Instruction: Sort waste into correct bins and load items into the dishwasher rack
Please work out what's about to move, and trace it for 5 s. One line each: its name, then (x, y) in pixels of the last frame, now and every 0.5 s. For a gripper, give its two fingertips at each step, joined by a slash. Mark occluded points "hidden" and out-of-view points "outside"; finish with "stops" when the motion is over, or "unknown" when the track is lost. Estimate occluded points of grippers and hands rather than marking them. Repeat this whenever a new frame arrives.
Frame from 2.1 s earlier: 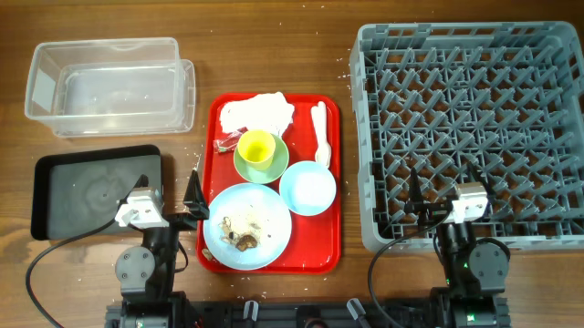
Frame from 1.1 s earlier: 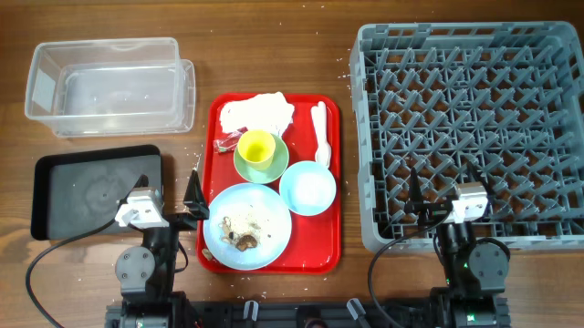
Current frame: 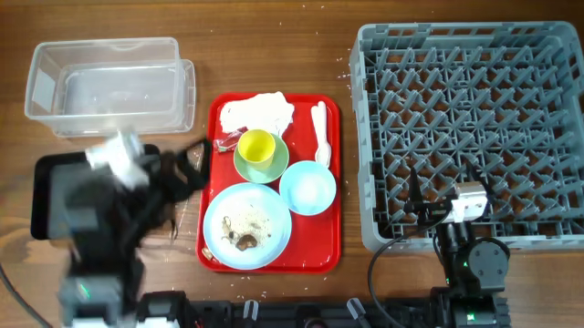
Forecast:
crumpled white napkin: (257, 113) (257, 113) (261, 113) (264, 113) (260, 112) (262, 114) (255, 106) (211, 93) (111, 69) (114, 79) (116, 89)
red candy wrapper: (233, 138) (233, 138) (233, 138) (233, 137) (232, 137) (231, 140) (222, 138) (217, 137) stops
robot's left gripper: (173, 151)/(206, 137) (203, 100)/(246, 86) (227, 113)/(250, 102) (244, 117)/(244, 117) (225, 98)/(252, 86) (247, 115)/(247, 115) (239, 86)/(239, 86) (213, 63)/(213, 63) (89, 70)/(91, 67) (112, 83)/(125, 61) (207, 96)/(233, 89)

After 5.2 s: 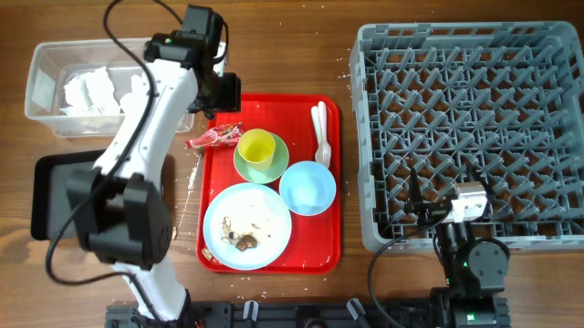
red candy wrapper: (215, 137) (217, 138) (220, 140) (202, 84) (149, 80) (137, 83) stops
robot's left gripper: (208, 105)/(236, 106) (218, 124)/(242, 132) (232, 131)/(233, 131) (220, 62)/(220, 62) (83, 68)/(103, 28) (65, 107)/(89, 57) (59, 137)/(84, 86) stops
robot's right gripper: (413, 169)/(465, 163) (413, 169)/(465, 163) (413, 169)/(465, 163) (413, 169)/(465, 163) (413, 169)/(465, 163) (413, 169)/(465, 163) (413, 169)/(465, 163) (418, 184)/(416, 165) (339, 119)/(367, 117) (264, 200)/(303, 175) (271, 195)/(290, 184)

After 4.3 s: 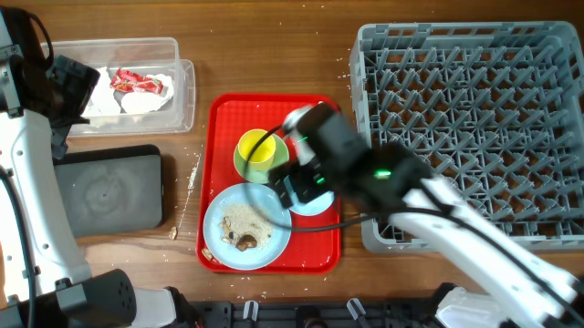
light blue bowl: (308, 188) (308, 188) (308, 188) (316, 181) (370, 153) (444, 116) (449, 128) (453, 140) (455, 154) stops
yellow cup: (256, 149) (256, 149) (256, 149) (256, 148) (255, 148) (255, 148) (255, 148) (255, 148) (255, 148) (267, 133) (278, 119)
robot's right gripper: (270, 184)/(313, 161) (273, 199)/(295, 184) (277, 195)/(291, 188) (287, 193)/(287, 192) (356, 137)/(357, 136) (434, 107)/(434, 107) (439, 113)/(439, 113) (488, 120)/(502, 134) (296, 137)/(322, 130) (226, 142)/(246, 133) (239, 153)/(240, 153)

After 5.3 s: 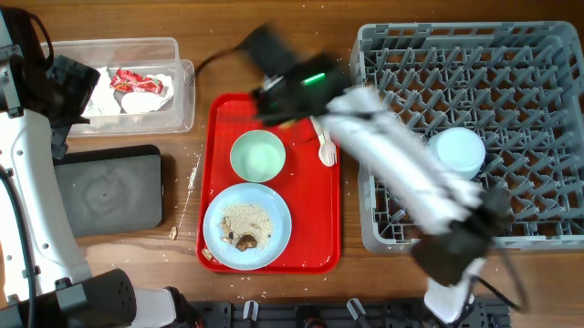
yellow cup: (286, 110) (335, 104) (384, 97) (433, 91) (437, 97) stops
robot's right gripper: (278, 101)/(278, 101) (424, 71)/(424, 71) (440, 79)/(442, 81) (482, 59)/(494, 68) (436, 78)/(436, 78) (361, 71)/(388, 73) (213, 160)/(244, 145) (213, 160)/(245, 145) (217, 159)/(249, 143) (215, 151)/(251, 135) (223, 145)/(245, 138)

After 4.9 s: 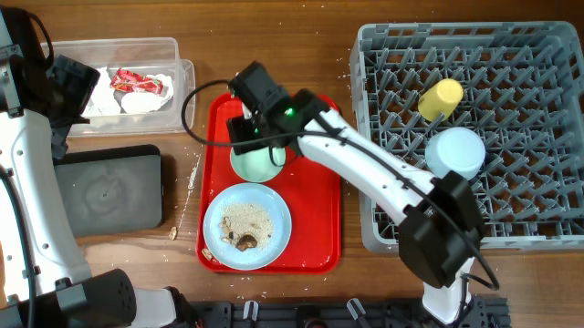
light green bowl: (257, 156) (257, 156) (339, 127) (413, 133) (410, 181) (431, 182) (434, 183) (441, 186) (450, 190) stops
robot's right gripper: (231, 137)/(256, 130) (227, 160)/(243, 155) (238, 150)/(239, 150) (407, 124)/(408, 124) (418, 163)/(418, 163) (462, 169)/(472, 179) (429, 174)/(439, 179) (448, 187)/(448, 187) (462, 142)/(470, 147) (450, 163)/(451, 163) (330, 123)/(362, 120)

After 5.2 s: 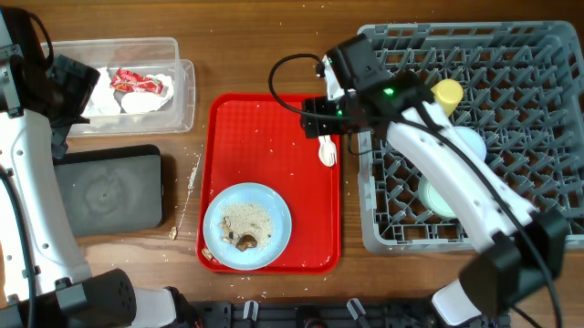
white plastic fork: (326, 134) (326, 134) (320, 138) (321, 139) (322, 139) (336, 131) (399, 93) (401, 88) hidden (386, 94) (386, 94)
white plastic spoon: (320, 136) (320, 136) (315, 146) (316, 147) (316, 147) (316, 148) (315, 152) stops
robot's right gripper: (302, 122)/(335, 118) (317, 120)/(326, 118) (313, 131)/(322, 129) (324, 131)/(335, 129) (321, 137)/(330, 136) (323, 139)/(326, 139) (402, 79)/(405, 79) (411, 77)/(419, 77) (307, 132)/(327, 127) (301, 151)/(319, 146) (318, 155)/(319, 155)

